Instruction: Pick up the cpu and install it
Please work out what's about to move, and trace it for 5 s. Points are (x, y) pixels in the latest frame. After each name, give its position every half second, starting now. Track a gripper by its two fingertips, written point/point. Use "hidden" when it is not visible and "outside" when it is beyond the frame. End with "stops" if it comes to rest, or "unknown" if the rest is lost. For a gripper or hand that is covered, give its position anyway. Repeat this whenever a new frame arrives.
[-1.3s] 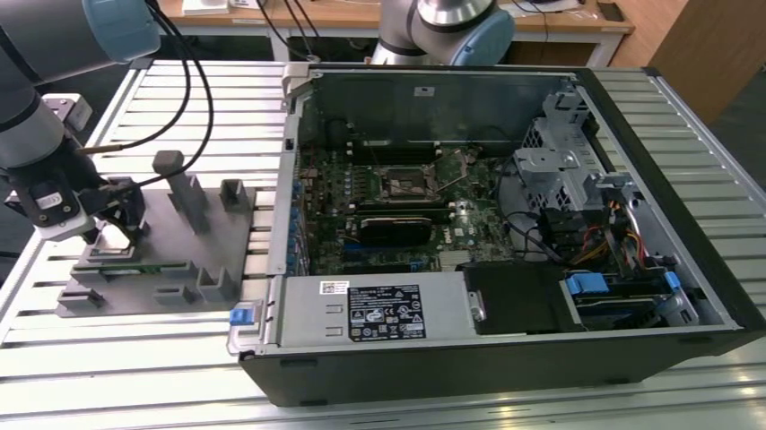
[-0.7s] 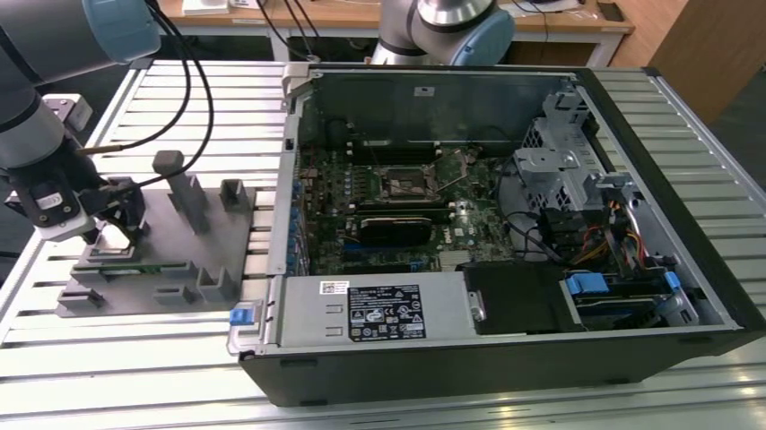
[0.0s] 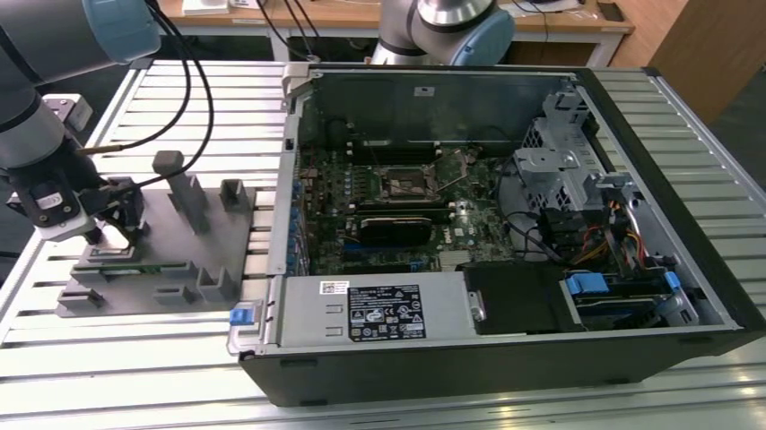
square silver CPU: (114, 242) (111, 239) (108, 235) (101, 227) (95, 219) (89, 211) (77, 199) (66, 187) (54, 174) (40, 159) (27, 143)
gripper: (135, 240)/(102, 241) (134, 239)/(101, 240) (130, 234)/(97, 235) (125, 228)/(91, 229) (119, 220)/(84, 221) (112, 211)/(76, 212) (103, 200)/(66, 201) (94, 187)/(55, 188) (83, 174)/(43, 175) (73, 159)/(30, 160) (61, 143)/(17, 144)

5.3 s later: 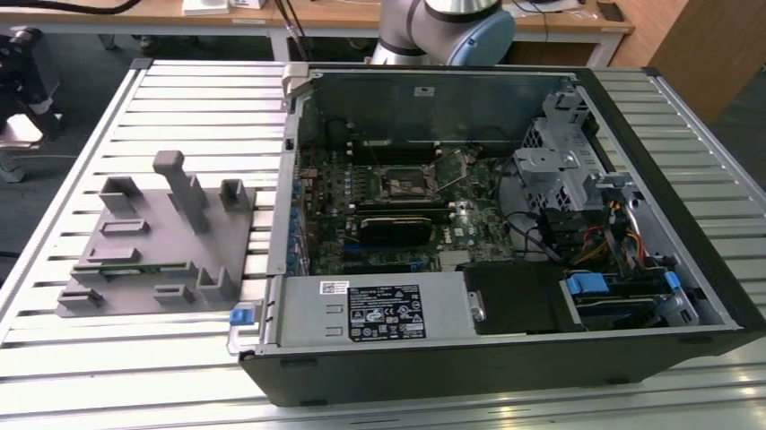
square silver CPU: (19, 133) (20, 130) (29, 129) (51, 128) (71, 127) (92, 127) (112, 127) (133, 127) (153, 127) (174, 127) (195, 127)
gripper: (54, 134)/(9, 134) (53, 132)/(8, 132) (67, 132)/(22, 132) (89, 132)/(44, 132) (111, 131)/(67, 132) (129, 131)/(86, 132) (145, 131)/(102, 132) (157, 131)/(114, 131) (188, 131)/(145, 131) (209, 131)/(167, 131) (227, 130)/(185, 131)

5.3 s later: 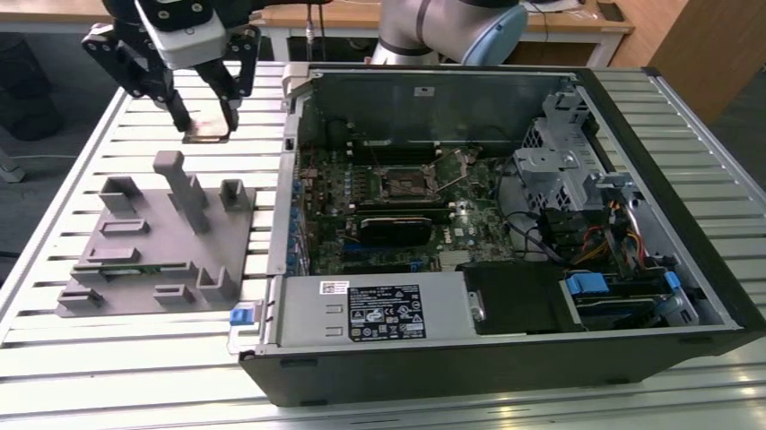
square silver CPU: (207, 127) (231, 126) (250, 125) (273, 125) (294, 125) (315, 125) (337, 125) (358, 124) (379, 123) (397, 121) (412, 118)
gripper: (238, 130)/(197, 131) (259, 130)/(217, 131) (280, 130)/(238, 131) (299, 130)/(258, 130) (318, 130)/(278, 130) (338, 130)/(298, 130) (359, 130)/(319, 130) (380, 130)/(340, 130) (400, 129)/(361, 129) (417, 125)/(379, 126) (428, 120)/(390, 120)

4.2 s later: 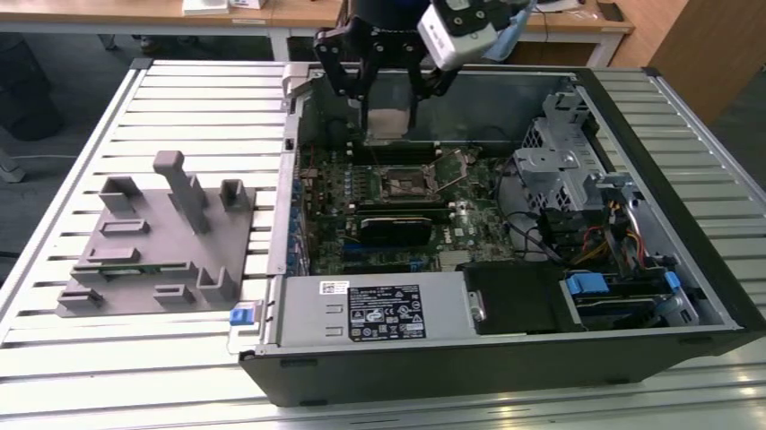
square silver CPU: (388, 123) (403, 120) (418, 116) (434, 113) (444, 111) (448, 111) (451, 110) stops
gripper: (407, 128)/(368, 128) (422, 123)/(384, 124) (433, 118)/(396, 119) (450, 116)/(413, 116) (464, 114)/(428, 114) (469, 113)/(433, 114) (471, 113)/(435, 113) stops

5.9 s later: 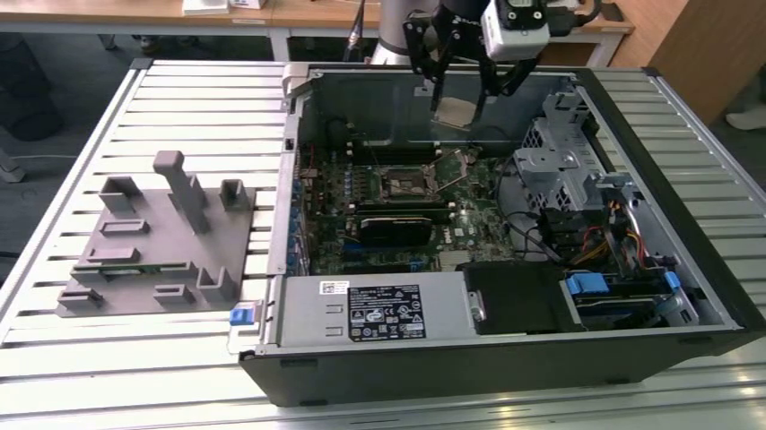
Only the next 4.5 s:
gripper: (473, 121)/(438, 111) (473, 123)/(439, 111) (473, 124)/(440, 111) (472, 126)/(441, 111) (470, 126)/(439, 111) (468, 127)/(439, 111) (467, 129)/(440, 111) (466, 131)/(442, 111) stops

